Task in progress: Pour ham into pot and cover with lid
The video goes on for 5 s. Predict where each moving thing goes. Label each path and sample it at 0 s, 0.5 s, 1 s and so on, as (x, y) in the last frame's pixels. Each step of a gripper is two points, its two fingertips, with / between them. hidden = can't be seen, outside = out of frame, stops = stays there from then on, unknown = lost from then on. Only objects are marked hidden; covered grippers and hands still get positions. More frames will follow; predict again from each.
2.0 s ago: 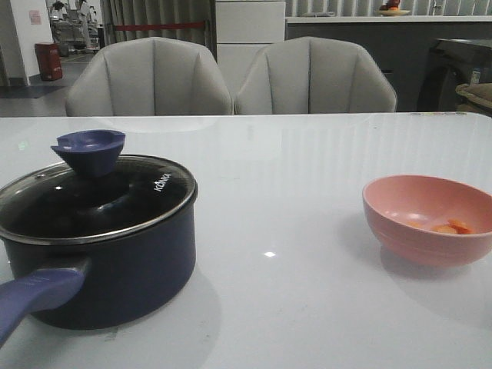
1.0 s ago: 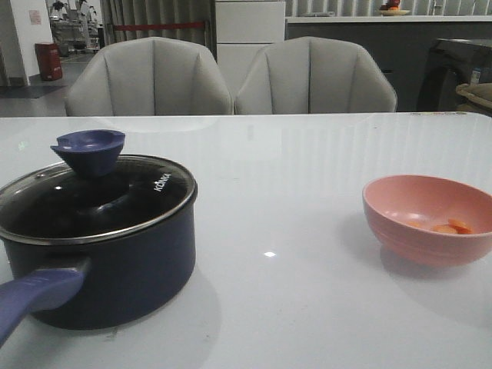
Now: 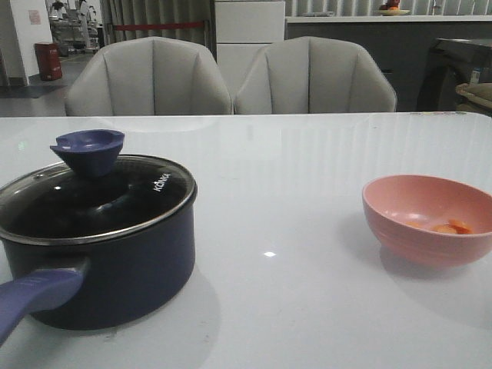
glass lid with blue knob: (95, 194) (95, 194) (95, 194) (95, 194) (95, 194) (95, 194) (95, 194) (95, 195) (94, 188) (81, 157) (62, 128)
robot's left gripper: outside outside outside outside (17, 87)/(86, 73) (72, 116)/(139, 107) (86, 155)/(153, 146) (93, 157)/(143, 150) (96, 156)/(142, 150) (103, 116)/(147, 110) outside/(21, 72)

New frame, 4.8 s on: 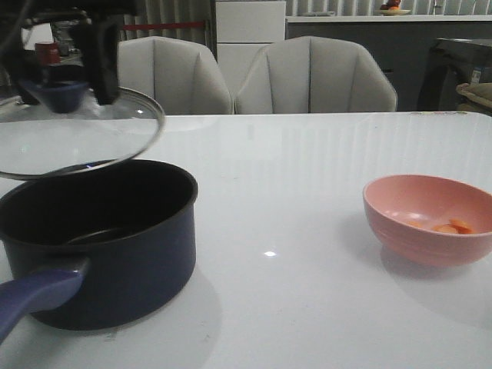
robot's left gripper: (67, 87)/(111, 83) outside outside outside outside outside outside stops
robot's right gripper: outside outside outside outside outside outside outside outside outside outside (483, 203)/outside

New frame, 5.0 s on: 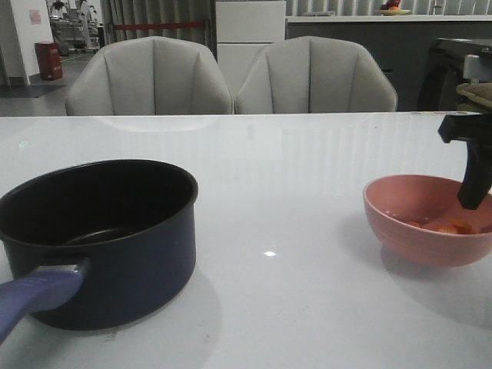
pink bowl: (431, 220) (427, 185) (328, 83) (139, 52) (74, 27) (64, 8) (106, 13) (210, 32) (399, 80) (418, 167) (422, 215)
orange ham slices: (444, 230) (433, 197) (327, 103) (151, 93) (91, 83) (86, 135) (103, 196) (115, 235) stops
robot's right gripper: (483, 203)/outside (484, 192)/outside (366, 80)/(383, 82) (194, 34)/(211, 33) outside outside (160, 9)/(179, 8) (264, 4)/(280, 7) (445, 78)/(461, 80) (465, 179)/(482, 182) (459, 192)/outside

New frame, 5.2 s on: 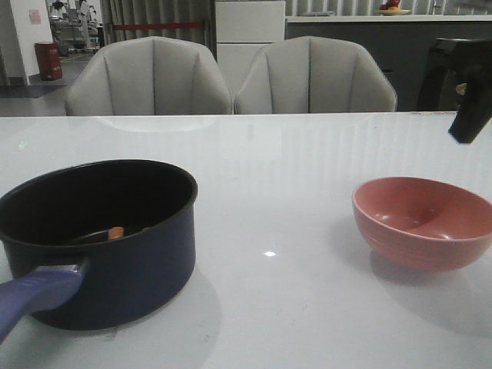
robot's right gripper: (475, 138)/outside outside outside outside stops

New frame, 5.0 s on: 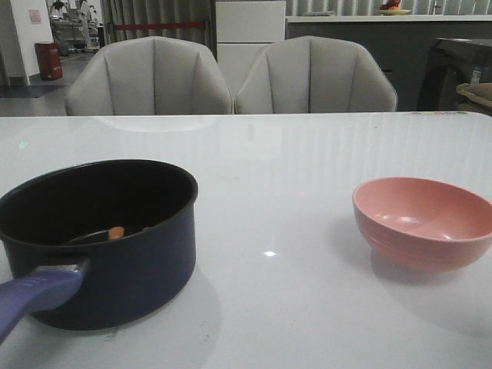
glass lid with blue knob: hidden hidden (2, 102) (60, 148) (89, 176) (92, 186) (94, 190) (96, 192) stops
robot's left gripper: outside outside outside (74, 111)/(112, 110) (88, 132)/(127, 130) (87, 133)/(130, 130) (93, 133)/(144, 128) (98, 134)/(150, 126) (73, 101)/(124, 96) outside outside

